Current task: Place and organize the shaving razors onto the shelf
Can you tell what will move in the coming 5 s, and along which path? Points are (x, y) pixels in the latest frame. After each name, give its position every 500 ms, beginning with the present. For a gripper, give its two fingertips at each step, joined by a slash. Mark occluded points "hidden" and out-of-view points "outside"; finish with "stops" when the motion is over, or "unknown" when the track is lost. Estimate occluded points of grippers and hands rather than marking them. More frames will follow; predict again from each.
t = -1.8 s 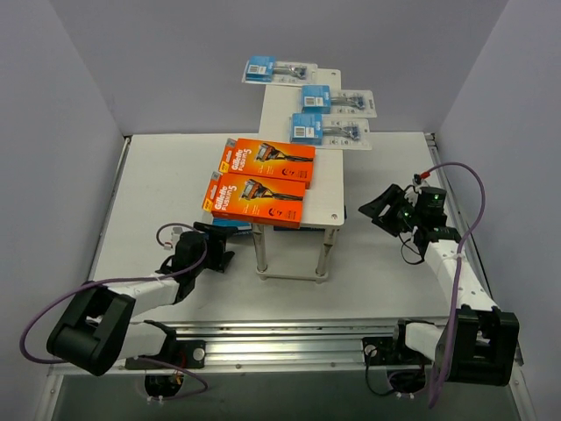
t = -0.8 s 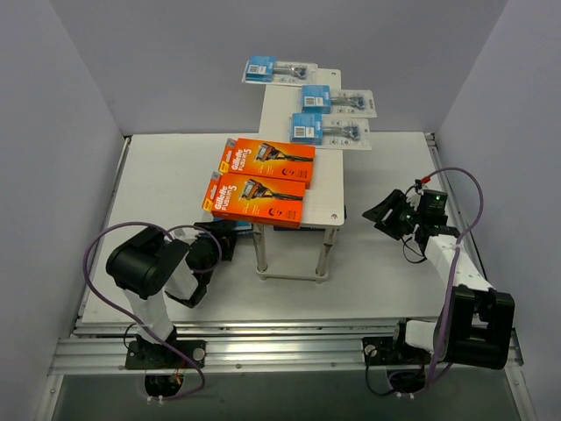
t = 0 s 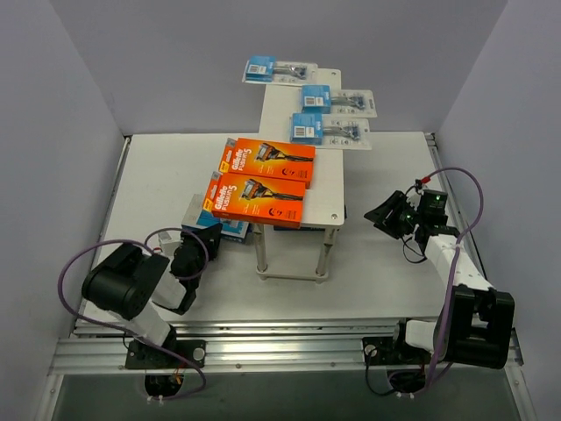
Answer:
blue Harry's razor box: (217, 218) (211, 218) (211, 213) (226, 202) hidden hidden hidden hidden hidden hidden (284, 211)
robot's left gripper: (219, 232)/(219, 224) (195, 217)/(195, 211) (213, 233)/(215, 225) (227, 209)/(229, 202) (244, 197)/(245, 190) (261, 202)/(262, 195) (263, 199)/(263, 192) (262, 195)/(262, 189) (268, 207)/(268, 191) (253, 204)/(257, 189) (244, 212)/(252, 197)
robot's right gripper: (366, 216)/(373, 222) (366, 218)/(373, 224) (349, 206)/(354, 210) (319, 199)/(324, 202) (300, 199)/(304, 203) (287, 203)/(293, 207) (288, 203)/(289, 204) (288, 200)/(288, 201) (293, 201)/(294, 201) (317, 195)/(318, 196) (325, 204)/(325, 204)

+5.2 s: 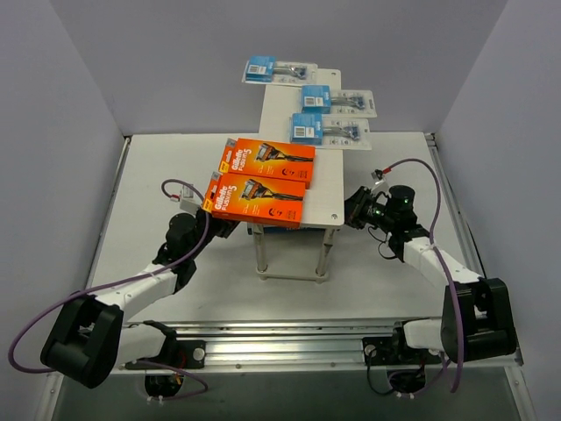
blue Harry's razor box: (284, 211) (284, 211) (284, 211) (286, 211) (294, 211) stops
robot's left gripper: (243, 214)/(252, 201) (221, 209)/(234, 195) (221, 224)/(236, 209) (228, 228)/(244, 213) (239, 216)/(255, 203) (242, 220)/(258, 208) (240, 219)/(256, 206) (219, 200)/(233, 185) (227, 188)/(240, 172) (242, 186)/(255, 171) (249, 188)/(262, 174)
robot's right gripper: (326, 212)/(326, 212) (350, 212)/(352, 213) (355, 214)/(358, 216) (339, 215)/(342, 217) (336, 215)/(339, 216) (331, 214)/(334, 215) (331, 213)/(334, 215) (348, 202)/(352, 204) (342, 189)/(348, 193) (333, 189)/(339, 194) (329, 185)/(336, 190)

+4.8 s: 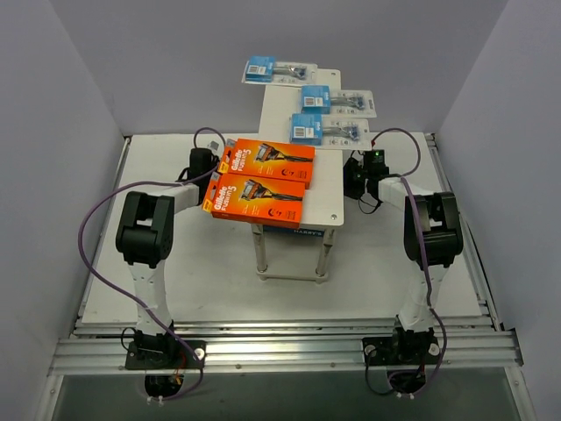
orange Gillette razor box: (255, 199) (255, 199) (255, 199) (255, 199) (255, 199) (255, 199) (255, 199) (255, 199) (255, 199) (261, 200) (270, 203)
blue razor blister pack: (330, 132) (330, 132) (330, 132) (330, 132) (330, 132) (330, 132) (330, 132) (330, 132) (317, 132) stops
robot's left gripper: (245, 188)/(259, 173) (251, 190)/(264, 176) (231, 185)/(243, 169) (203, 142)/(220, 128) (202, 127)/(222, 114) (215, 147)/(237, 136) (198, 148)/(223, 140) (190, 172)/(217, 166) (179, 188)/(208, 183) (191, 199)/(220, 197) (200, 204)/(228, 201)
robot's right gripper: (330, 185)/(336, 190) (329, 187)/(335, 191) (342, 185)/(349, 190) (369, 136)/(383, 144) (390, 114)/(406, 123) (385, 117)/(403, 125) (385, 128)/(404, 136) (392, 141)/(411, 149) (367, 169)/(386, 173) (362, 179)/(381, 183) (357, 190)/(377, 193)

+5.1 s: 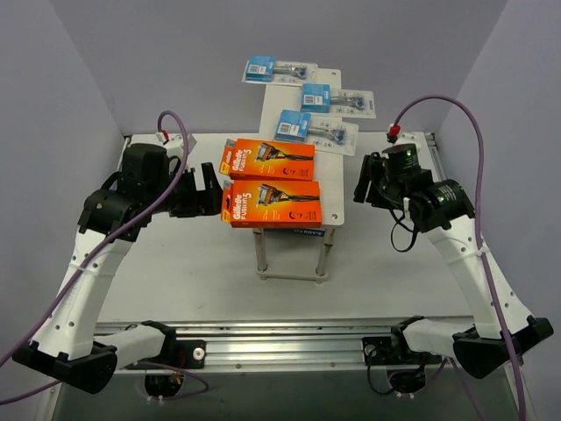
orange Gillette razor box: (273, 203) (284, 204) stops
orange Gillette razor box: (268, 161) (268, 161) (268, 161) (268, 161) (268, 161) (268, 161) (272, 161) (281, 161) (287, 162) stops
robot's left gripper: (203, 206)/(232, 204) (214, 209)/(243, 207) (212, 208)/(242, 206) (197, 214)/(228, 213) (164, 204)/(195, 197) (177, 185)/(206, 178) (201, 175)/(230, 172) (213, 173)/(242, 172) (219, 173)/(248, 172) (221, 170)/(250, 170) (196, 154)/(224, 150)
robot's right gripper: (356, 193)/(375, 196) (353, 204)/(373, 207) (353, 204)/(373, 207) (352, 202)/(373, 205) (352, 202)/(373, 205) (355, 186)/(377, 189) (352, 181)/(374, 184) (351, 180)/(373, 183) (357, 178)/(379, 182) (373, 173)/(394, 179) (373, 161)/(395, 166)

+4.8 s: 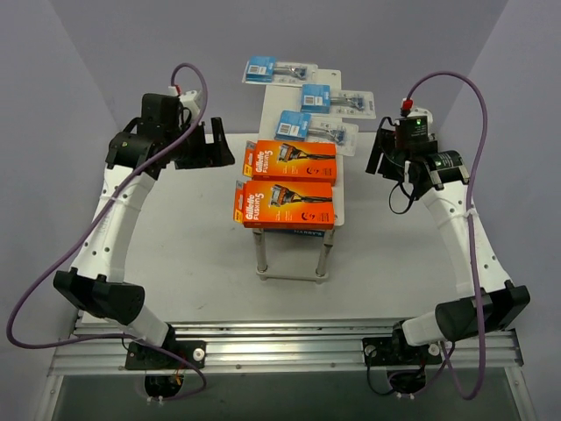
blue razor blister pack: (316, 132) (316, 132) (316, 132) (315, 132) (309, 131) (302, 129) stops
robot's left gripper: (206, 162)/(235, 160) (205, 141)/(232, 138) (224, 133)/(250, 130) (230, 136)/(256, 134) (234, 140)/(259, 139) (235, 140)/(261, 139) (235, 140)/(261, 140) (205, 144)/(230, 140) (201, 133)/(225, 127) (200, 126)/(223, 120) (197, 127)/(219, 120)
robot's right gripper: (372, 165)/(393, 170) (373, 152)/(395, 157) (367, 144)/(388, 148) (358, 142)/(379, 145) (351, 136)/(372, 139) (344, 133)/(364, 137) (343, 130)/(364, 134) (369, 139)/(390, 145) (387, 129)/(408, 136) (387, 128)/(410, 131) (386, 117)/(411, 117)

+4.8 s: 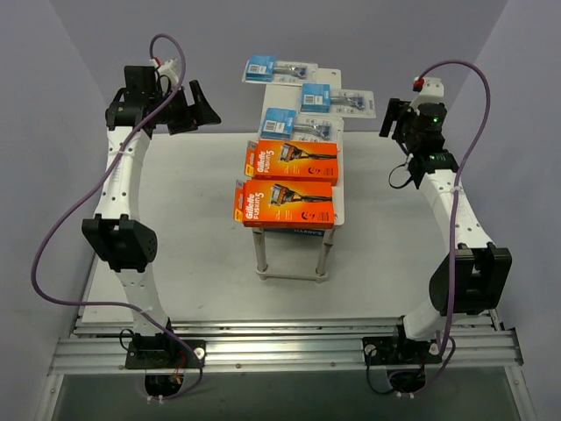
blue razor blister pack: (337, 101) (337, 101) (337, 101) (337, 101) (335, 101) (329, 100) (320, 100) (311, 99) (306, 98) stops
robot's left gripper: (198, 126)/(220, 119) (198, 127)/(220, 120) (198, 127)/(220, 120) (200, 127)/(222, 120) (202, 128)/(224, 121) (205, 128)/(227, 121) (206, 128)/(228, 122) (206, 129)/(228, 122) (206, 130)/(228, 123) (200, 128)/(222, 121) (175, 119)/(199, 109)
robot's right gripper: (387, 119)/(411, 121) (393, 118)/(417, 118) (388, 116)/(412, 115) (386, 104)/(410, 102) (374, 102)/(397, 99) (366, 101)/(389, 97) (352, 99)/(375, 94) (344, 102)/(366, 97) (339, 101)/(361, 95) (345, 107)/(367, 103) (358, 131)/(380, 130)

